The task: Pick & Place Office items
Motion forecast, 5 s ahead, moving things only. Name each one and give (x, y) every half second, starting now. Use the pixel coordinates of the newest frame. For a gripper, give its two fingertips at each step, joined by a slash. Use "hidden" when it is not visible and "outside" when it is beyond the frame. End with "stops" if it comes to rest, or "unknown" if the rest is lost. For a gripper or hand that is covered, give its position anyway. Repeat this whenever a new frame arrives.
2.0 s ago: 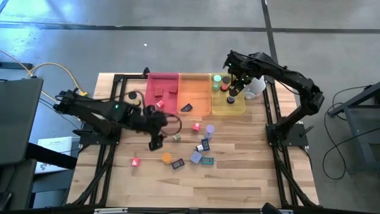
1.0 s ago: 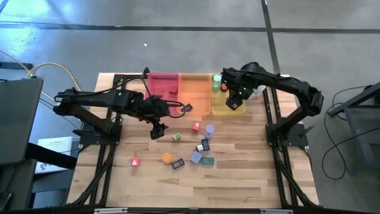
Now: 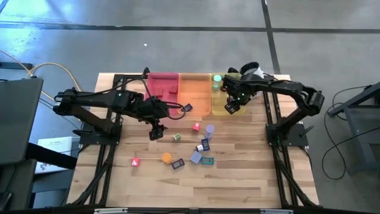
robot's left gripper: (165, 115)/(167, 128) (165, 117)/(167, 129) (164, 117)/(166, 129) (164, 116)/(166, 128) (164, 118)/(166, 130) (161, 128)/(163, 141) (157, 139)/(160, 152) (154, 146)/(156, 160) (151, 153)/(151, 167) stops
robot's right gripper: (235, 109)/(240, 105) (234, 110)/(239, 106) (230, 111)/(239, 104) (230, 106)/(238, 100) (227, 95)/(233, 88) (224, 111)/(221, 100) (214, 123)/(210, 112) (205, 147)/(203, 136) (202, 150)/(201, 139) stops

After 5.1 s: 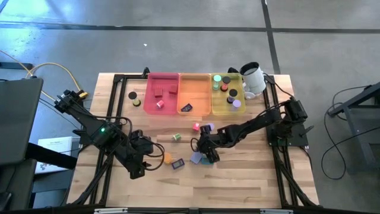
robot's left gripper: (150, 151)/(151, 165) (150, 151)/(151, 165) (150, 151)/(151, 165) (150, 151)/(151, 165) (150, 150)/(151, 164) (150, 150)/(151, 163) (151, 150)/(152, 164) (151, 150)/(152, 164) (151, 150)/(152, 164) (151, 150)/(152, 164) (159, 145)/(157, 159)
robot's right gripper: (202, 152)/(199, 142) (202, 155)/(200, 144) (202, 153)/(199, 142) (203, 153)/(200, 143) (203, 156)/(200, 146) (203, 159)/(199, 149) (202, 158)/(198, 148) (201, 159)/(197, 149) (200, 157)/(199, 153) (197, 151)/(197, 147) (199, 141)/(199, 136)

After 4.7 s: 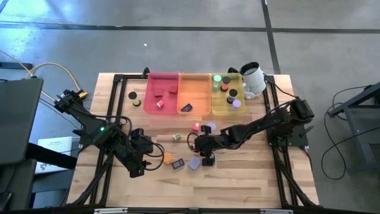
small white and black stamp: (194, 147) (191, 140) (187, 136) (182, 133) (179, 128) (179, 127) (179, 126) (178, 125) (177, 126) (175, 126) hidden
robot's left gripper: (151, 149)/(152, 163) (165, 139)/(163, 154) (173, 128)/(170, 142) (176, 124)/(173, 138) (178, 120)/(176, 133) (182, 119)/(179, 133) (185, 118)/(180, 131) (184, 120)/(181, 128) (183, 123)/(181, 128) (173, 119)/(173, 125) (159, 103)/(160, 108)
robot's right gripper: (194, 150)/(194, 145) (197, 137)/(197, 132) (185, 144)/(184, 139) (180, 136)/(180, 132) (179, 133)/(178, 129) (179, 131)/(178, 128) (179, 130)/(178, 127) (179, 129)/(179, 125) (178, 128)/(178, 121) (188, 125)/(191, 115) (195, 114)/(198, 104)

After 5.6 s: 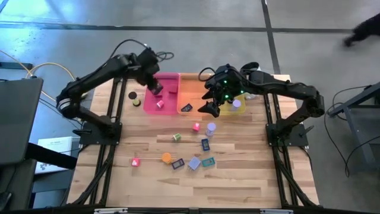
robot's left gripper: (154, 83)/(157, 86) (158, 85)/(161, 87) (155, 78)/(159, 79) (155, 82)/(159, 82) (155, 83)/(159, 83) (155, 84)/(159, 84) (156, 85)/(161, 85) (157, 85)/(162, 86) (153, 77)/(157, 78) (153, 81)/(157, 84) (153, 100)/(157, 105)
robot's right gripper: (198, 110)/(202, 99) (199, 109)/(204, 98) (200, 108)/(205, 97) (201, 109)/(206, 97) (201, 107)/(206, 96) (200, 107)/(206, 96) (201, 107)/(206, 96) (200, 107)/(206, 96) (200, 108)/(206, 97) (201, 116)/(205, 102) (203, 128)/(206, 113)

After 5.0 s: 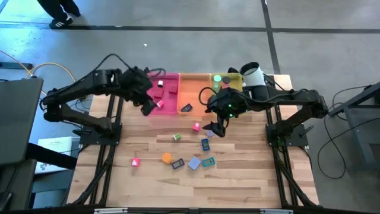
robot's left gripper: (153, 100)/(157, 105) (157, 122)/(163, 133) (157, 135)/(161, 147) (151, 149)/(154, 162) stops
robot's right gripper: (203, 128)/(206, 113) (213, 145)/(215, 130) (218, 158)/(218, 142) (211, 169)/(210, 152) (211, 171)/(211, 156) (210, 170)/(208, 155) (205, 171)/(202, 156) (208, 170)/(205, 156) (210, 170)/(207, 156) (209, 168)/(207, 162) (209, 168)/(209, 163)

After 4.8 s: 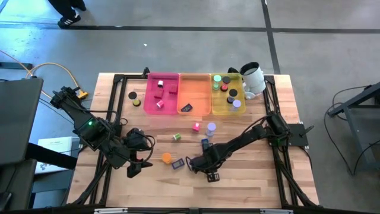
robot's left gripper: (151, 150)/(153, 165) (152, 150)/(154, 164) (152, 149)/(154, 164) (155, 139)/(159, 154) (159, 131)/(163, 145) (164, 114)/(166, 128) (164, 105)/(168, 117) stops
robot's right gripper: (209, 168)/(208, 163) (209, 165)/(209, 160) (205, 144)/(206, 139) (203, 115)/(204, 110) (195, 84)/(197, 80) (194, 86)/(197, 83) (196, 95)/(198, 92) (197, 98)/(199, 95) (197, 98)/(199, 95) (196, 99)/(199, 93) (196, 88)/(199, 82)

